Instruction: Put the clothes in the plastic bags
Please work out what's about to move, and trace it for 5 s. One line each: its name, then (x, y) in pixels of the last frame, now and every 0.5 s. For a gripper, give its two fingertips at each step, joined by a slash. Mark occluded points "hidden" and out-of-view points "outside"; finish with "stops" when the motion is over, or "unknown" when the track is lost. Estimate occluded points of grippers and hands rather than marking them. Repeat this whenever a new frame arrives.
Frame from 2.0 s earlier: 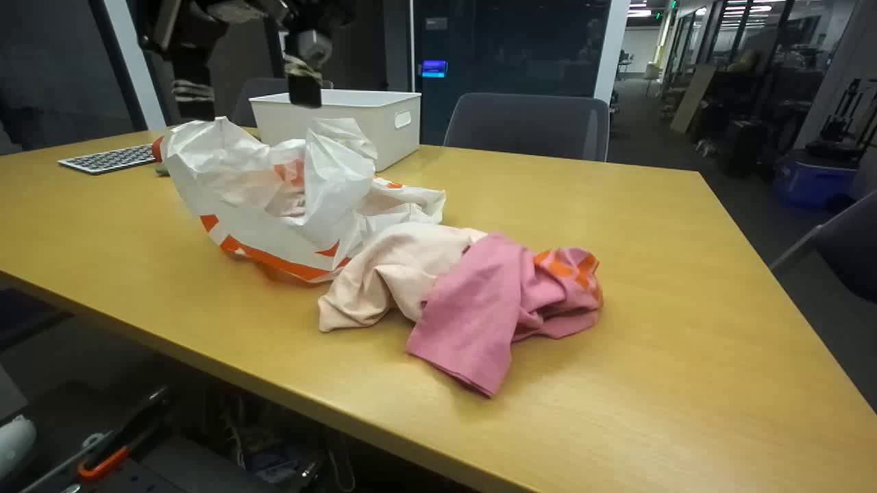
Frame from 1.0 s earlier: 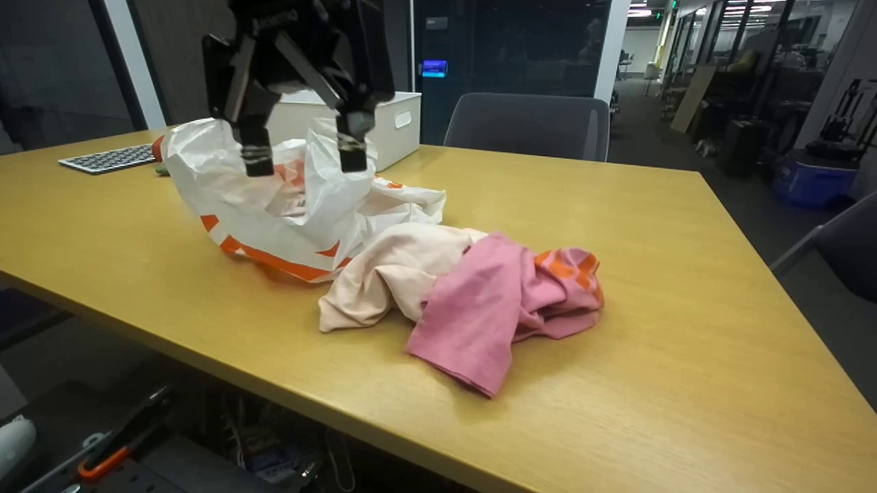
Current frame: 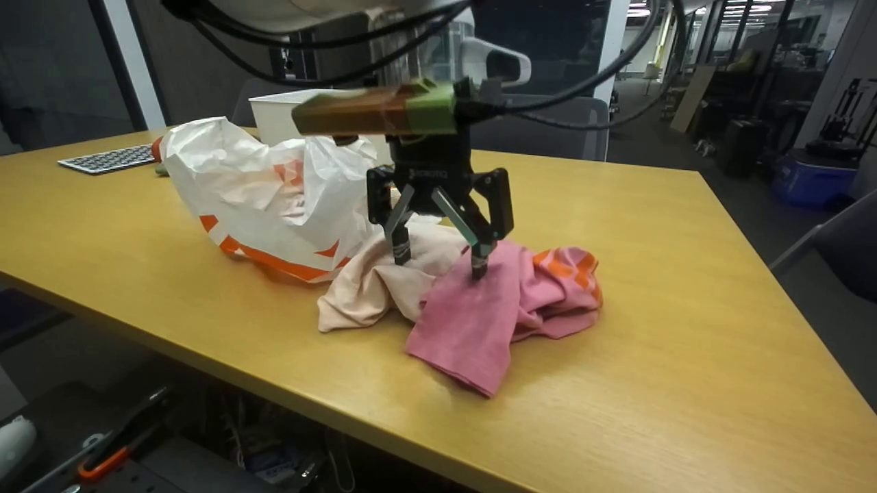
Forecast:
pink garment with orange print: (503, 304) (510, 305) (516, 305) (534, 284) (548, 173) (600, 39) (582, 3) hidden (290, 11) (286, 52) (309, 93)
pale peach garment: (397, 277) (407, 281) (416, 286) (442, 289) (474, 230) (500, 98) (493, 27) (354, 21) (230, 34) (231, 86) (262, 131)
gripper: (479, 279)/(406, 266) (515, 307)/(454, 297) (491, 314)/(469, 310) (497, 278)/(484, 276) (517, 137)/(502, 142) outside outside outside outside outside (291, 49)/(281, 57)

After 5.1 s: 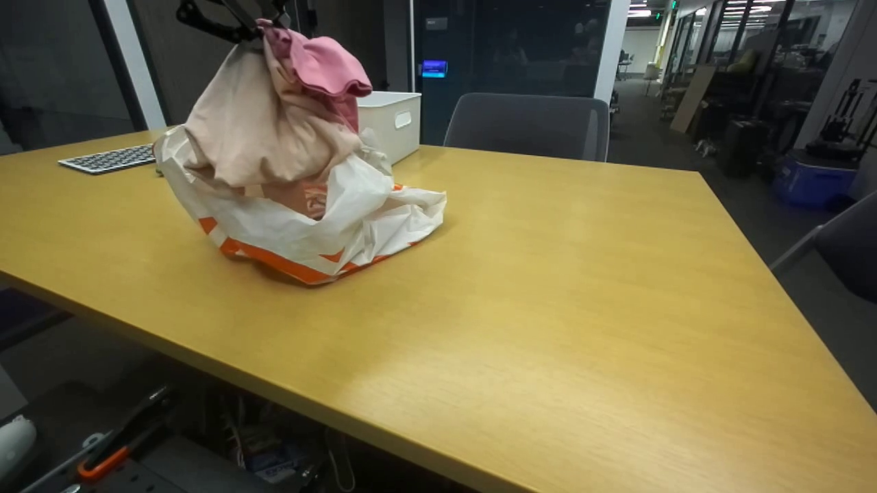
pink garment with orange print: (312, 99) (322, 150) (288, 178) (300, 185) (313, 192) (320, 193) stops
pale peach garment: (266, 137) (286, 179) (260, 200) (268, 205) (275, 210) (280, 209) stops
gripper: (297, 51)/(287, 59) (309, 113)/(300, 120) (265, 154)/(254, 159) (306, 172)/(296, 177) (317, 183)/(307, 187) (315, 162)/(286, 169) (337, 105)/(273, 116) (372, 110)/(308, 120) (386, 151)/(324, 162) (387, 201)/(322, 207) (374, 222)/(311, 221)

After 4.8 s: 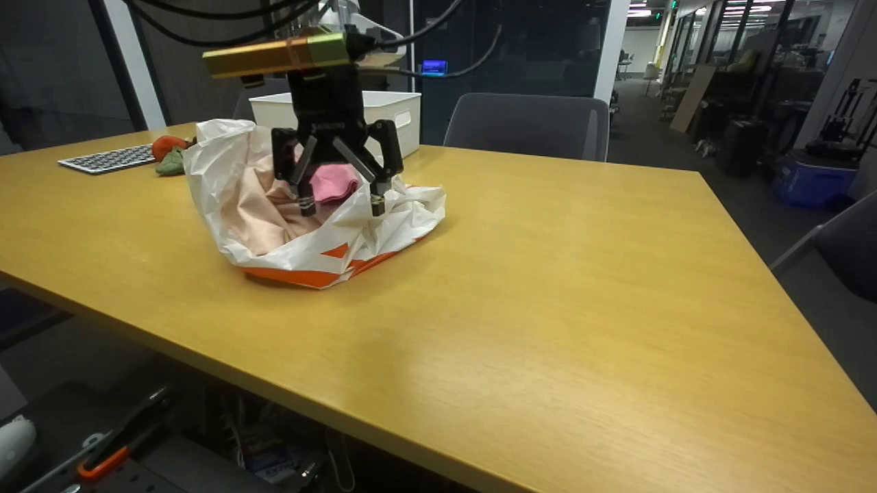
white and orange plastic bag: (304, 210) (304, 210) (304, 210) (305, 205) (310, 194) stops
gripper: (377, 216)/(312, 218) (373, 226)/(311, 225) (357, 235)/(319, 234) (342, 226)/(334, 226) (354, 184)/(344, 186) (372, 117)/(362, 120) (357, 57)/(336, 67) (361, 68)/(305, 91) (401, 116)/(344, 131) (395, 135)/(342, 146) (411, 149)/(370, 161)

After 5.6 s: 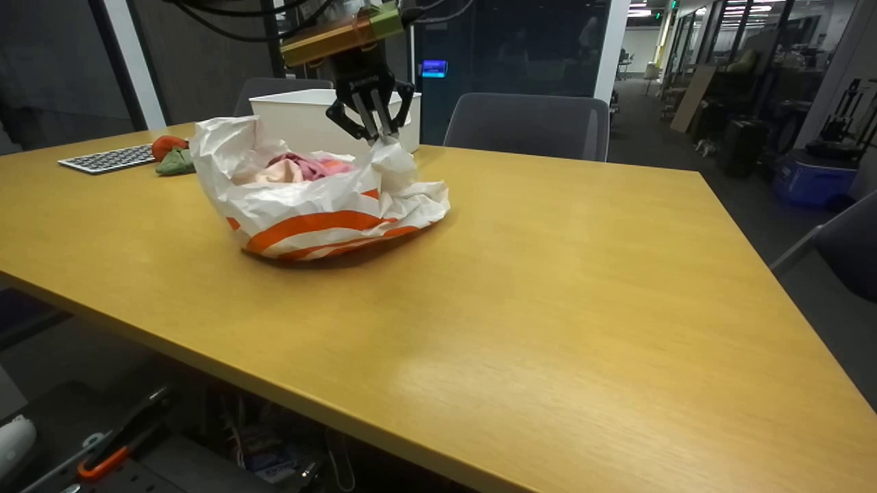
white and orange plastic bag: (314, 193) (315, 185) (321, 172) (329, 157) (338, 146) (345, 146) (352, 145) stops
gripper: (397, 159)/(389, 161) (403, 125)/(393, 129) (410, 56)/(400, 61) (417, 9)/(406, 16) outside/(411, 4) outside outside outside/(238, 1) outside (245, 24)/(159, 44) (225, 37)/(148, 62)

